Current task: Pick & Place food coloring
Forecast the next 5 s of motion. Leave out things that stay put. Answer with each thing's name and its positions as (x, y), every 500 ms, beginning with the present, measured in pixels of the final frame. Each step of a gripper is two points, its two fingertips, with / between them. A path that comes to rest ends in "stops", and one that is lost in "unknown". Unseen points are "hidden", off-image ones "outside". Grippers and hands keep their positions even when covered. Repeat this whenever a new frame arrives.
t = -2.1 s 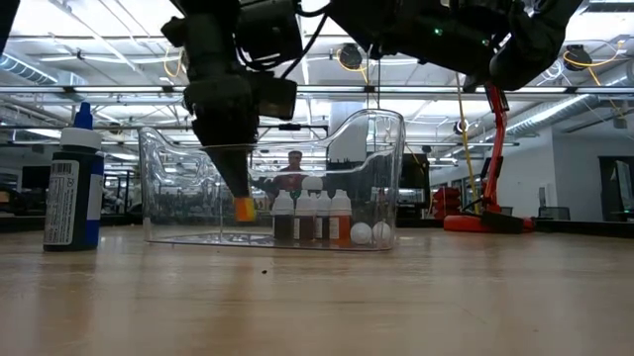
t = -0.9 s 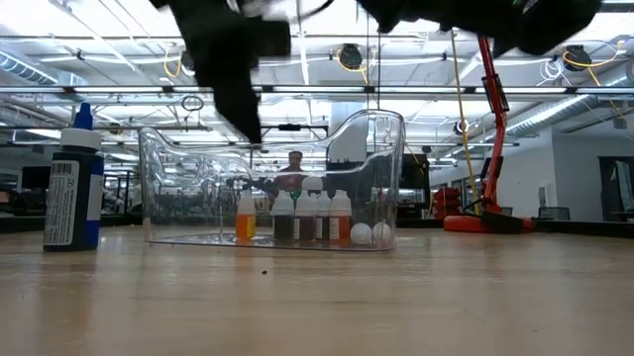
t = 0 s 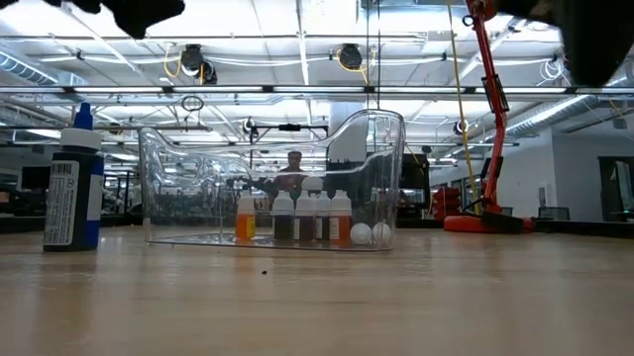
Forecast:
small dark purple food coloring bottle: hidden hidden hidden hidden hidden (521, 81) hidden hidden (274, 205) (272, 209) (268, 214)
robot's left gripper: (188, 2)/outside (179, 13)/outside stops
robot's right gripper: outside/(582, 66) outside/(598, 120) outside outside outside outside/(608, 217) outside (233, 104)/(234, 105) (279, 185)/(279, 185) (283, 196)/(283, 196) (278, 205)/(280, 205)

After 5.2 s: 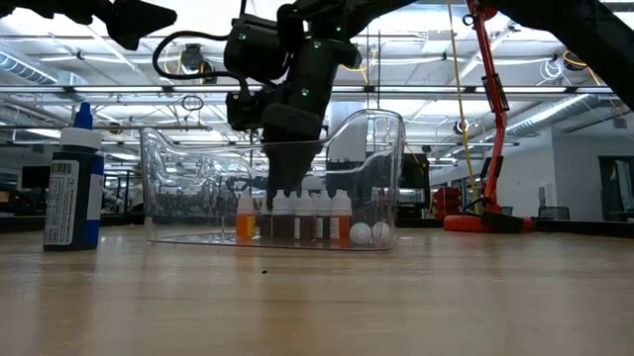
large blue food coloring bottle: (75, 184) (75, 184) (75, 184) (75, 184) (75, 184) (75, 184) (75, 184) (75, 184) (84, 173) (129, 120) (174, 66)
robot's left gripper: (179, 14)/outside (179, 14)/outside (179, 15)/outside (179, 12)/outside (180, 8)/outside (180, 14)/outside (178, 80)/(157, 42) (98, 146)/(92, 126) (85, 194)/(77, 198) (84, 199)/(74, 204) (86, 126)/(78, 118)
robot's right gripper: (278, 204)/(280, 205) (268, 120)/(273, 126) (381, 42)/(381, 49) (456, 55)/(455, 63) (482, 64)/(480, 70) (489, 95)/(485, 100) stops

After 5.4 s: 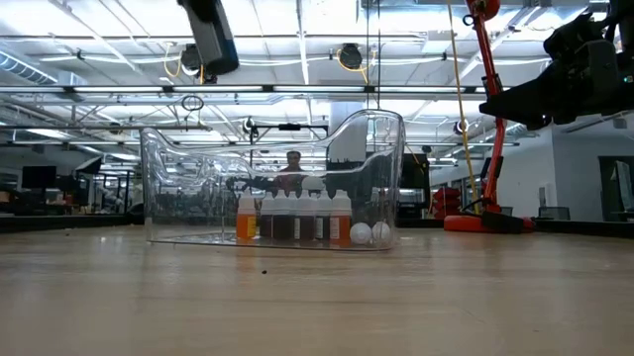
large blue food coloring bottle: (210, 24) (229, 119) (240, 181) (240, 190) stops
large purple food coloring bottle: hidden hidden hidden hidden hidden hidden hidden hidden (22, 109) (180, 30) (213, 62)
robot's left gripper: (211, 38)/(209, 27) (248, 142)/(246, 141) (250, 192)/(247, 194) (245, 194)/(241, 200) (206, 113)/(204, 97) (94, 59)/(29, 16) (2, 152)/outside outside (13, 165)/outside outside (206, 106)/(197, 104)

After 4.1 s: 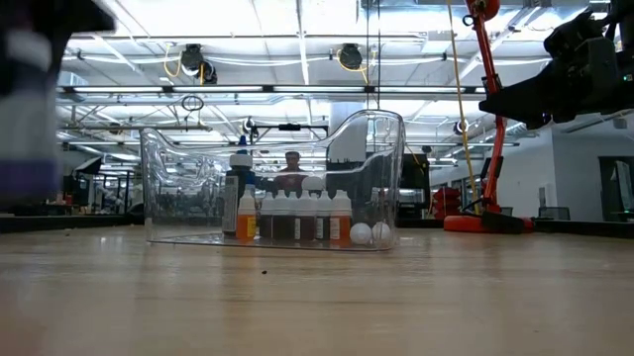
large purple food coloring bottle: (22, 109) (220, 10) (211, 75) (202, 140) (197, 179) (204, 180) (210, 183) stops
robot's left gripper: (34, 135)/outside (218, 7)/outside (205, 123)/(195, 121) (209, 174)/(199, 174) (204, 182)/(192, 181) (211, 182)/(201, 180) (215, 176)/(201, 172) (154, 79)/(145, 60) outside outside outside

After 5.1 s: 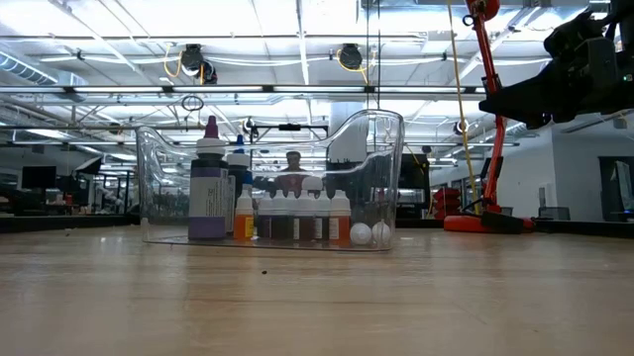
large black food coloring bottle: hidden hidden hidden hidden (281, 85) (298, 153) (279, 186) (286, 189) stops
robot's left gripper: outside outside outside (79, 32)/(84, 12) (275, 76)/(276, 69) (297, 143)/(295, 142) (280, 176)/(278, 178) (286, 176)/(285, 180) (277, 100)/(281, 92) outside outside

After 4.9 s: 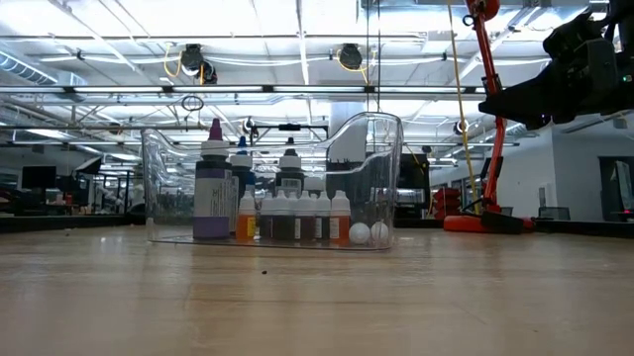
large green food coloring bottle: hidden hidden hidden hidden hidden (239, 69) (252, 91) (274, 129) (277, 145) (266, 146) (258, 144)
small dark green food coloring bottle: (281, 217) (281, 217) (281, 217) (281, 217) (281, 217) (281, 217) (283, 220) (286, 227) (281, 229) (270, 228) (270, 228)
small dark brown food coloring bottle: (304, 217) (304, 217) (304, 217) (304, 217) (304, 217) (304, 217) (304, 219) (304, 223) (304, 226) stops
robot's left gripper: outside outside outside outside outside (199, 26)/(202, 8) (229, 112)/(228, 105) (241, 147)/(240, 143) (231, 145)/(230, 141) (226, 145)/(225, 141) (216, 141)/(213, 137)

